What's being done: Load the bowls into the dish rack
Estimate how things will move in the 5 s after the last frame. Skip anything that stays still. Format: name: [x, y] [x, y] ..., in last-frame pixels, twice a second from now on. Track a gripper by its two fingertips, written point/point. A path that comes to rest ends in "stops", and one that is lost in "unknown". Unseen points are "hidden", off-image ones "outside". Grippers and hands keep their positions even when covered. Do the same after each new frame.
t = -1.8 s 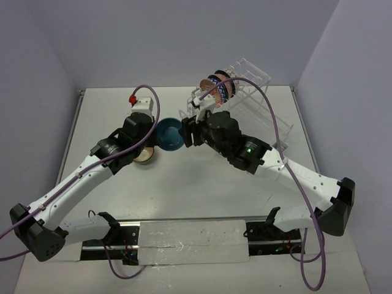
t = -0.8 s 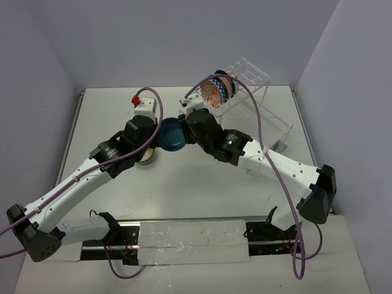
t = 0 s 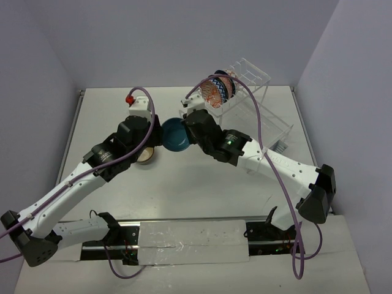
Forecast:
teal blue bowl: [175, 135] [207, 115] [245, 81] [256, 55] [245, 53] [244, 55] [245, 62] [244, 68] stops
robot's left gripper: [153, 129]/[163, 130] [136, 127]/[159, 123] [119, 138]/[141, 131] [120, 144]/[141, 138] stops
robot's right gripper: [190, 127]/[192, 127] [213, 118]/[214, 118] [276, 80]/[278, 80] [267, 48]/[268, 48] [256, 51]/[257, 51] [255, 53]/[256, 53] [257, 55]/[258, 54] [254, 62]/[255, 61] [252, 65]/[253, 64] [254, 61]/[256, 61] [253, 59]/[254, 58]

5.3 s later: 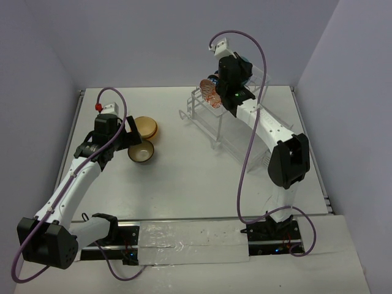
teal blue bowl: [240, 70] [239, 70] [238, 72] [236, 75] [234, 79] [231, 80] stops
robot's left gripper: [120, 142]/[140, 136] [120, 142]/[140, 135] [119, 141]/[139, 135] [119, 141]/[140, 135] [119, 141]/[140, 135] [119, 141]/[139, 135] [119, 141]/[140, 135] [119, 141]/[139, 134] [119, 144]/[139, 137] [120, 157]/[137, 151] [128, 158]/[130, 157]
robot's right gripper: [250, 65]/[251, 64] [249, 67]/[250, 66] [247, 68]/[248, 68] [244, 72]/[245, 72] [242, 74]/[245, 73] [238, 76]/[242, 73] [235, 76]/[242, 72] [229, 77]/[241, 70] [225, 86]/[248, 77] [219, 112]/[239, 104] [220, 112]/[240, 104]

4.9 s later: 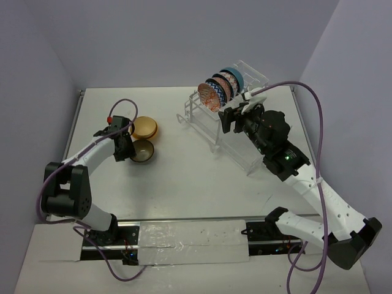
dark-rimmed brown bowl: [141, 151] [141, 151] [152, 136] [161, 138] [163, 135] [164, 135] [164, 136] [168, 138] [208, 106] [249, 66] [253, 50]
robot's left gripper: [125, 159]/[132, 157] [129, 154]/[129, 154] [138, 137]/[138, 137] [149, 138]/[149, 138] [150, 134]/[150, 134] [151, 134]/[152, 134] [152, 134]/[152, 134] [145, 134]/[158, 133] [129, 123]/[152, 118] [116, 138]/[137, 131] [117, 139]/[137, 133]
robot's right gripper: [219, 112]/[239, 104] [219, 114]/[238, 106] [183, 126]/[199, 115] [170, 130]/[185, 121] [172, 131]/[182, 125] [178, 127]/[179, 126] [174, 128]/[179, 126] [179, 129]/[181, 128] [213, 106]/[216, 105] [274, 57]/[277, 57] [263, 46]/[265, 45]

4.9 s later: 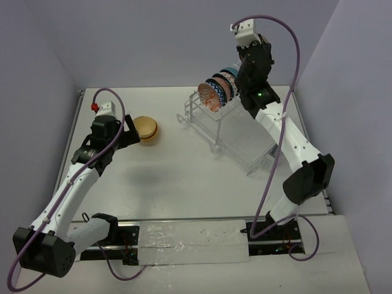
dark-rimmed brown bowl: [255, 49] [250, 53] [245, 63] [244, 68] [244, 69] [243, 71] [242, 72] stops
robot's right gripper: [269, 44]/[271, 44] [259, 45]/[261, 44] [254, 54]/[256, 53] [253, 61]/[255, 60] [252, 62]/[254, 61] [250, 63]/[252, 62] [247, 65]/[250, 63] [244, 65]/[248, 63] [243, 67]/[246, 65] [242, 70]/[245, 68] [238, 70]/[244, 67]

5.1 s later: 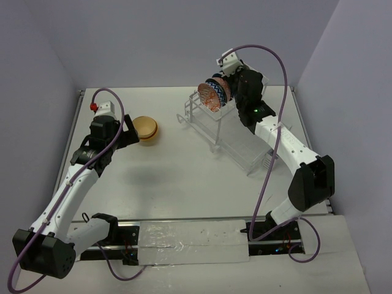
robot's left gripper: [116, 138]/[136, 132] [116, 138]/[136, 132] [115, 138]/[135, 132] [114, 138]/[135, 131] [114, 138]/[135, 131] [114, 138]/[134, 131] [113, 141]/[134, 133] [119, 139]/[137, 131] [126, 131]/[136, 127] [130, 128]/[134, 126] [133, 129]/[134, 129]
robot's right gripper: [238, 69]/[244, 67] [237, 73]/[243, 70] [242, 62]/[249, 59] [245, 60]/[251, 59] [240, 64]/[246, 62] [241, 65]/[248, 63] [254, 62]/[265, 61] [243, 96]/[258, 94] [243, 106]/[258, 105] stops

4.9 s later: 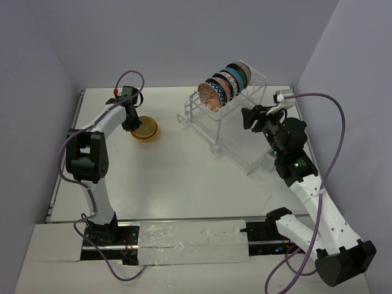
tan bowl: [144, 127] [146, 117] [156, 117] [166, 123] [169, 126] [170, 127] [182, 134] [209, 134] [245, 119] [264, 112] [267, 114]
robot's left gripper: [132, 130]/[134, 130] [131, 126]/[132, 126] [146, 113]/[146, 113] [155, 119]/[155, 119] [156, 120]/[157, 120] [157, 121]/[157, 121] [143, 113]/[165, 116] [118, 112]/[140, 105] [118, 126]/[139, 120] [113, 125]/[134, 118] [112, 125]/[133, 118]
robot's right gripper: [243, 108]/[258, 107] [240, 109]/[256, 107] [208, 116]/[225, 107] [176, 121]/[195, 111] [177, 121]/[188, 117] [182, 119]/[184, 118] [188, 124]/[188, 124] [236, 128]/[236, 128] [274, 123]/[274, 123] [271, 108]/[271, 108] [276, 112]/[276, 112]

